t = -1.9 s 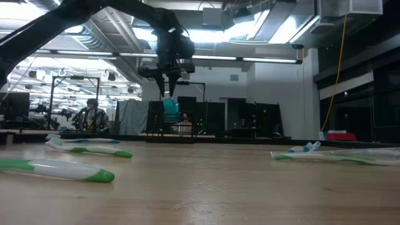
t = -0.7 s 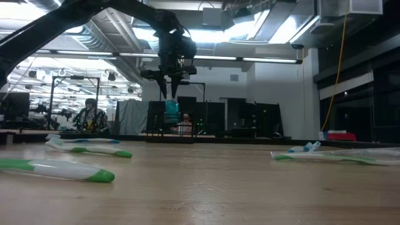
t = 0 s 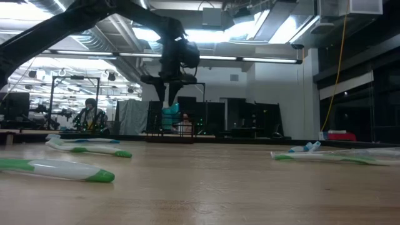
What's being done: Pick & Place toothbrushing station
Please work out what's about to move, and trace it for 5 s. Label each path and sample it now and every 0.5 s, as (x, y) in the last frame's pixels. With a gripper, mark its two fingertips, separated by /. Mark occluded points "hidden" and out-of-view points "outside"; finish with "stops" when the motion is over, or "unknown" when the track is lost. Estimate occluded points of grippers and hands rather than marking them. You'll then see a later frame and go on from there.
small teal mouthwash bottle: (167, 117) (171, 129) (174, 134) stops
robot's left gripper: (163, 105)/(169, 106) (163, 106)/(170, 106) (164, 98)/(171, 98) (151, 52)/(157, 52) (105, 75)/(114, 74) (124, 107)/(129, 104) (101, 117)/(105, 116) (94, 132)/(98, 130) (89, 141)/(93, 140) (110, 136)/(113, 134) (103, 141)/(107, 138)

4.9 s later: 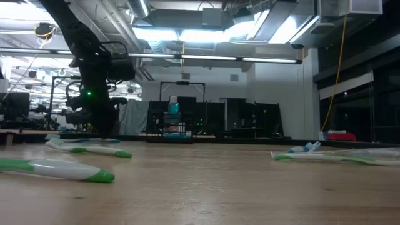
blue and white toothbrush: (84, 140) (84, 140) (111, 141) (114, 141) (114, 141) (117, 142) (125, 143) (133, 143) (139, 145) stops
robot's left gripper: (104, 139)/(108, 136) (103, 145)/(107, 143) (126, 146)/(129, 145) (135, 137)/(139, 135) (123, 126)/(129, 123) (113, 132)/(122, 129) (116, 145)/(124, 143) (120, 144)/(121, 144) (139, 134)/(145, 132) (123, 139)/(144, 132) (123, 146)/(139, 141)

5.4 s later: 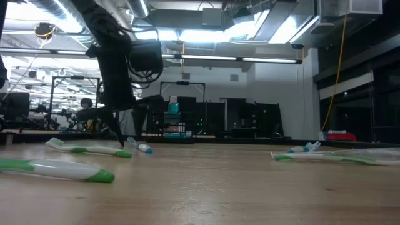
blue and white toothbrush: (141, 146) (143, 146) (152, 142) (163, 134) (179, 110) (167, 87) (161, 86) (157, 91) (153, 97) (154, 101) (156, 105)
robot's left gripper: (124, 148)/(137, 143) (130, 145)/(136, 143) (133, 144)/(136, 143) (148, 128)/(150, 127) (162, 91)/(163, 90) (152, 62)/(152, 61) (145, 50)/(145, 50) (146, 66)/(146, 66) (150, 68)/(150, 67) (153, 62)/(154, 62) (157, 71)/(157, 71)

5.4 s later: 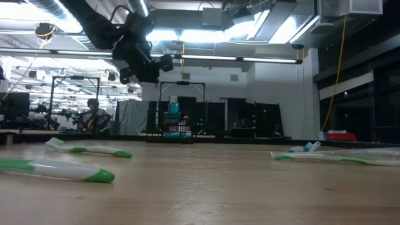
robot's left gripper: (157, 82)/(158, 81) (155, 84)/(159, 83) (150, 70)/(156, 67) (164, 62)/(169, 57) (242, 82)/(249, 78) (241, 98)/(248, 96) (184, 61)/(190, 59) (153, 37)/(157, 32) (148, 22)/(152, 17) (148, 17)/(152, 11) (150, 14)/(154, 8)
robot's right gripper: outside outside outside outside outside outside outside (316, 65)/(339, 75) (309, 132)/(330, 135) (301, 150)/(322, 156) (292, 155)/(309, 160)

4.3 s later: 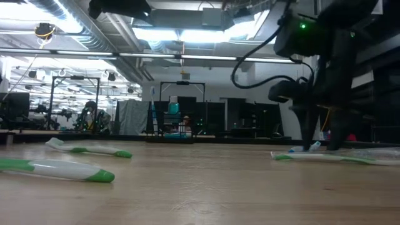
blue and white toothbrush: (301, 148) (300, 149) (243, 146) (180, 143) (162, 142) stops
blue and white toothbrush: (313, 148) (308, 149) (299, 149) (271, 110) (240, 62) (215, 25) (200, 2) (197, 2) (193, 1) hidden (161, 26)
green toothbrush in clear wrapper: (338, 158) (338, 158) (338, 158) (365, 166) (383, 171) stops
robot's left gripper: (147, 19)/(151, 13) (149, 15)/(153, 9) (150, 14)/(154, 8) (139, 18)/(144, 12) (163, 21)/(169, 5) (181, 11)/outside (180, 3)/outside (181, 1)/outside outside outside outside
robot's right gripper: (304, 149)/(327, 155) (297, 152)/(316, 157) (300, 158)/(304, 159) (284, 131)/(285, 132) (215, 24)/(216, 26) outside (195, 0)/(196, 2) outside outside outside outside

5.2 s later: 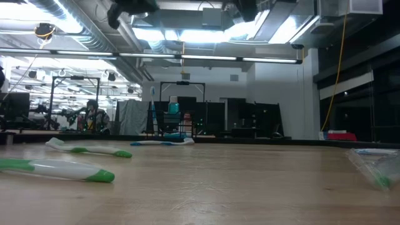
blue and white toothbrush: (161, 26) (161, 55) (160, 80) (160, 99) (159, 109) (159, 110) (159, 111) (160, 112) stops
robot's left gripper: (158, 10)/(158, 10) (157, 41)/(158, 41) (160, 66)/(160, 66) (161, 83)/(161, 83) (157, 87)/(162, 87) (152, 88)/(161, 88) (150, 94)/(160, 95) (150, 92)/(160, 93) (148, 85)/(159, 85) (166, 98)/(175, 97) (176, 121)/(183, 120)

